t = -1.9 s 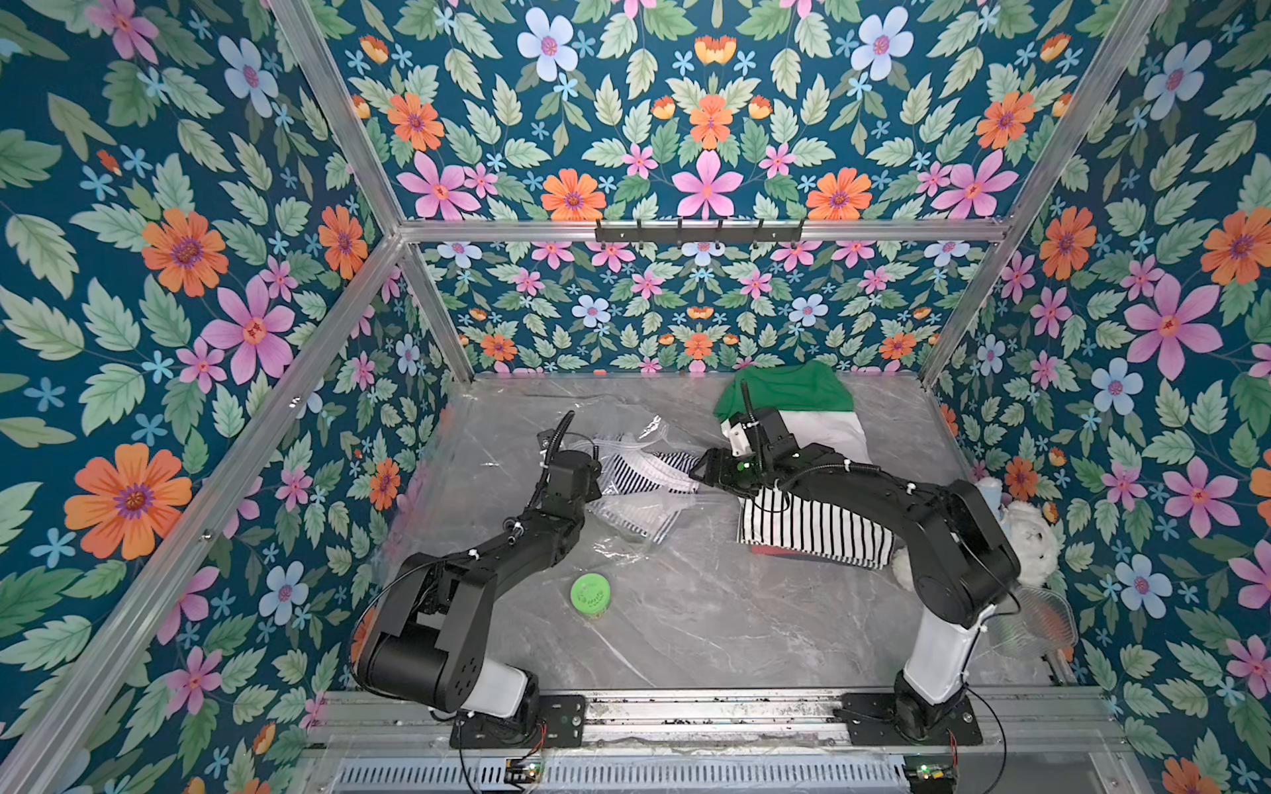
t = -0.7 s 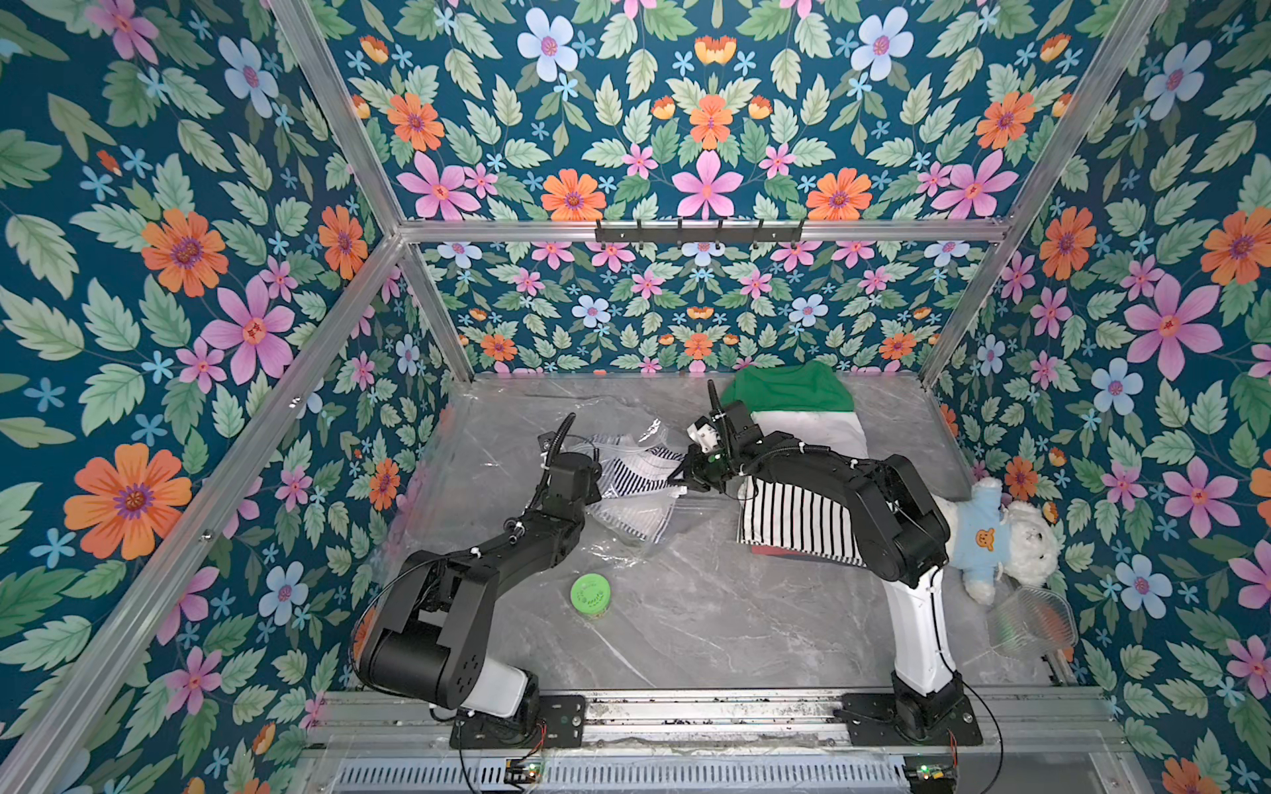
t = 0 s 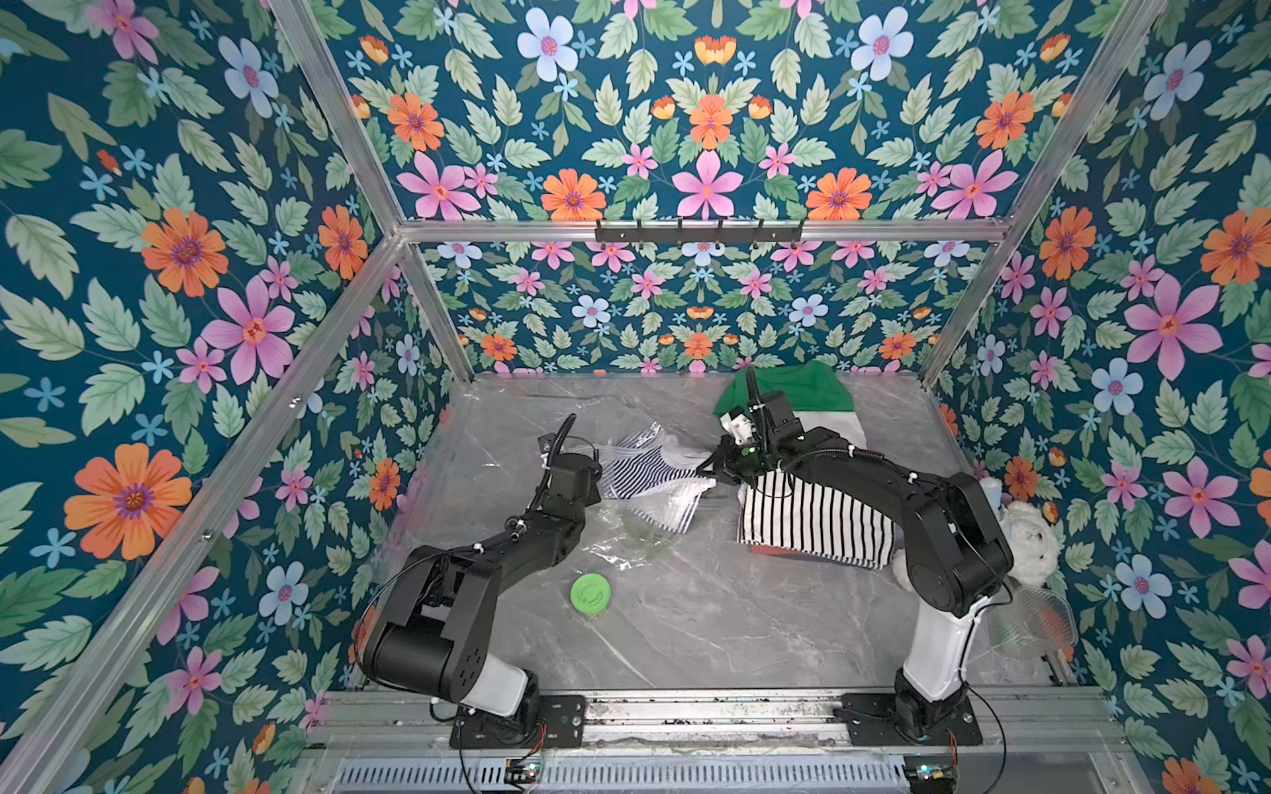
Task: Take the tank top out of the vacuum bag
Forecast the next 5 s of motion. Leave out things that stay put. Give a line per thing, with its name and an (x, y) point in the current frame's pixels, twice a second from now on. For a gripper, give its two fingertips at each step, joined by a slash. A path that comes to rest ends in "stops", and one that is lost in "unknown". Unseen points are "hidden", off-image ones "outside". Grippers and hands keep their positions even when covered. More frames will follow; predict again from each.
striped tank top with white trim: (653, 478) (647, 478) (649, 480) (641, 478) (643, 476) (645, 474) (664, 474) (716, 488) (765, 497) (797, 510) (818, 521)
robot's right gripper: (697, 471)/(699, 472) (688, 472)/(691, 473) (681, 480)/(697, 492) (657, 475)/(669, 483) (660, 485)/(683, 498) (668, 470)/(669, 471) (685, 461)/(686, 462) (758, 483)/(759, 484) (804, 493)/(806, 494) (840, 500)/(843, 501) (858, 520)/(894, 536)

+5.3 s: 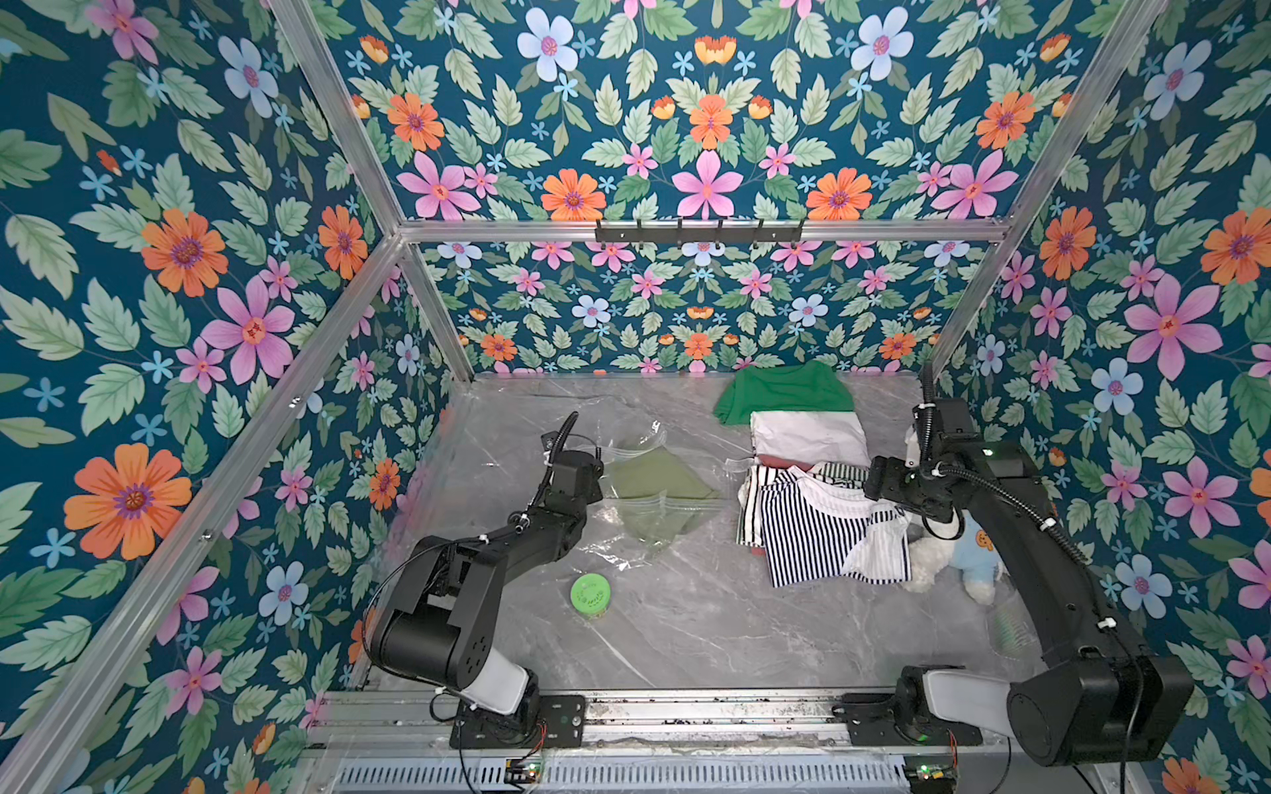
robot's right gripper: (864, 490)/(910, 505) (851, 471)/(903, 476) (808, 463)/(854, 463) (744, 468)/(782, 467) (751, 485)/(781, 478) (763, 504)/(782, 500) (779, 482)/(780, 481) (759, 469)/(761, 468) (785, 483)/(834, 484) (838, 496)/(892, 495) (880, 513)/(930, 534)

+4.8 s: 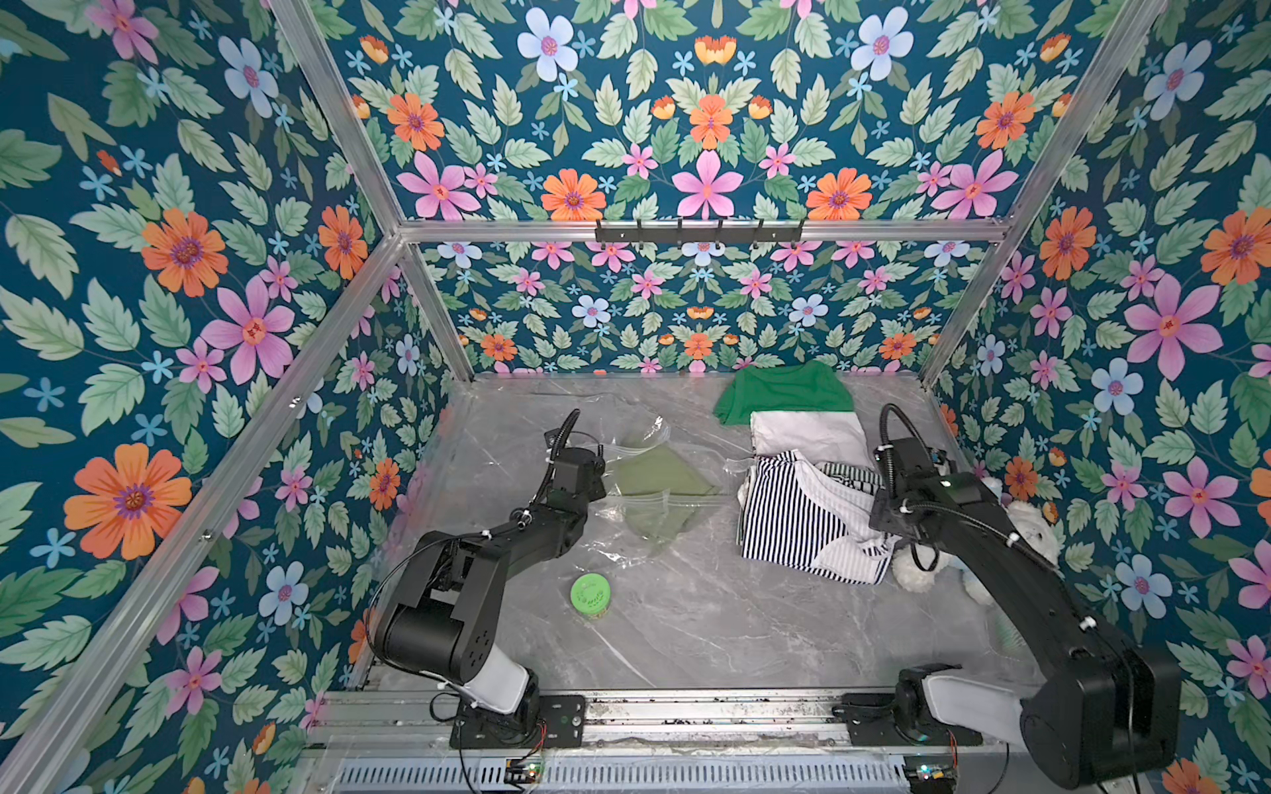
robot's right gripper: (888, 519)/(944, 535) (837, 492)/(874, 506) (807, 530)/(843, 542) (853, 539)/(872, 540) (891, 507)/(930, 513) (809, 498)/(836, 506) (806, 492)/(829, 499) (772, 451)/(805, 453) (696, 465)/(722, 470) (687, 487)/(709, 493) (692, 469)/(694, 470)

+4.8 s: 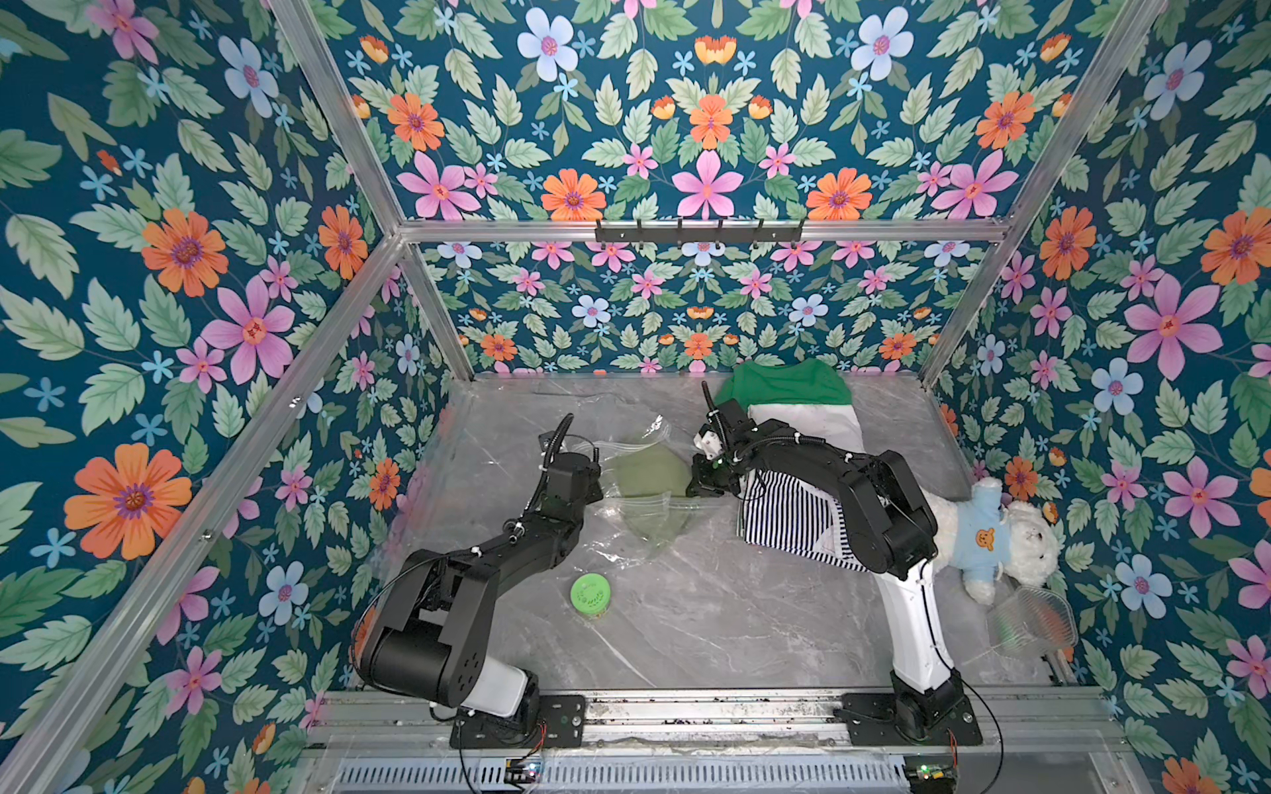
olive green garment: (651, 488) (655, 469) (659, 459) (656, 457) (649, 455) (662, 450) (691, 434) (732, 417) (775, 404) (795, 410) (800, 413)
robot's right gripper: (689, 492)/(690, 492) (694, 440)/(696, 440) (695, 446)/(719, 451) (684, 461)/(706, 471) (677, 461)/(678, 462) (686, 430)/(688, 431) (718, 404)/(719, 404) (769, 384)/(770, 384) (815, 377)/(816, 378) (828, 391)/(829, 392) (842, 406)/(844, 407)

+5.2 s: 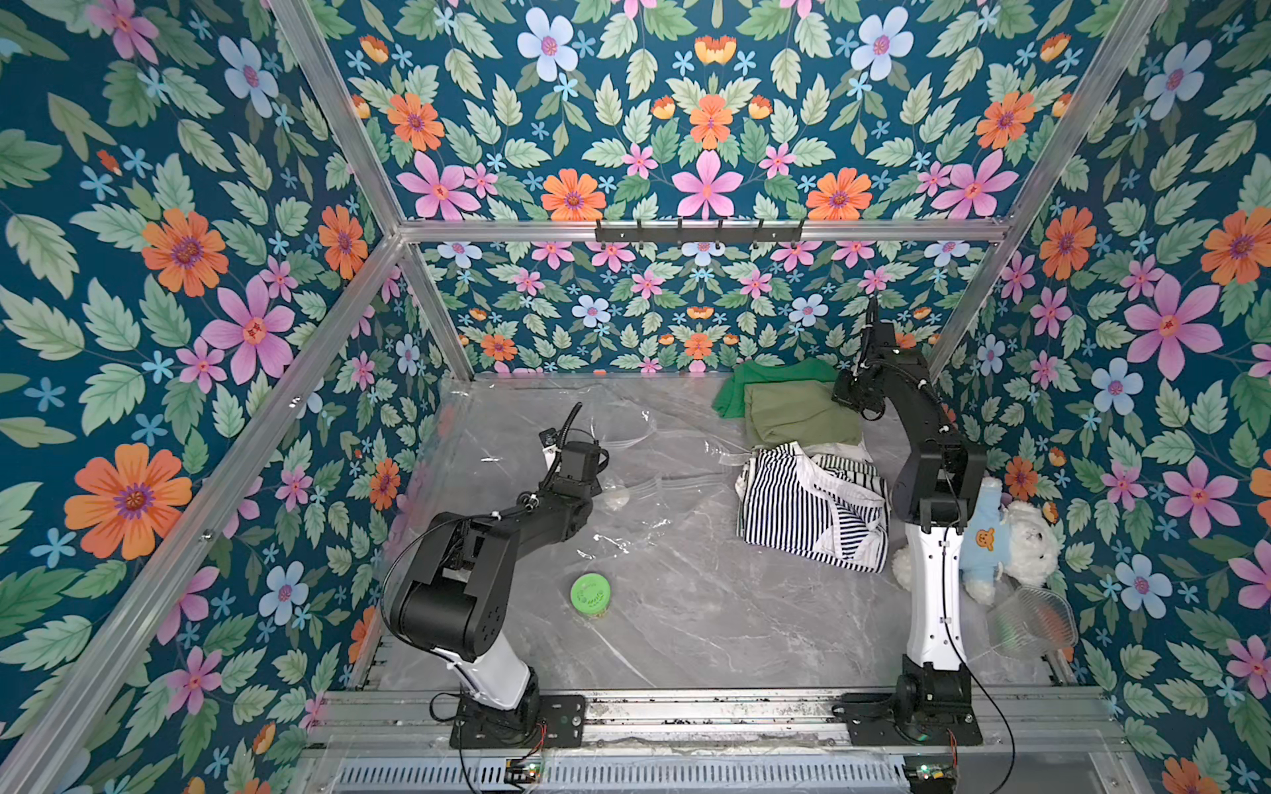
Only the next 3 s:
robot's left gripper: (567, 476)/(568, 475) (569, 472)/(570, 472) (551, 458)/(590, 445) (529, 463)/(577, 448) (502, 472)/(552, 463) (500, 490)/(548, 483) (503, 486)/(551, 480)
robot's right gripper: (844, 402)/(846, 403) (819, 380)/(860, 390) (791, 395)/(831, 400) (814, 435)/(858, 439) (863, 467)/(912, 478) (858, 493)/(905, 504) (854, 484)/(901, 493)

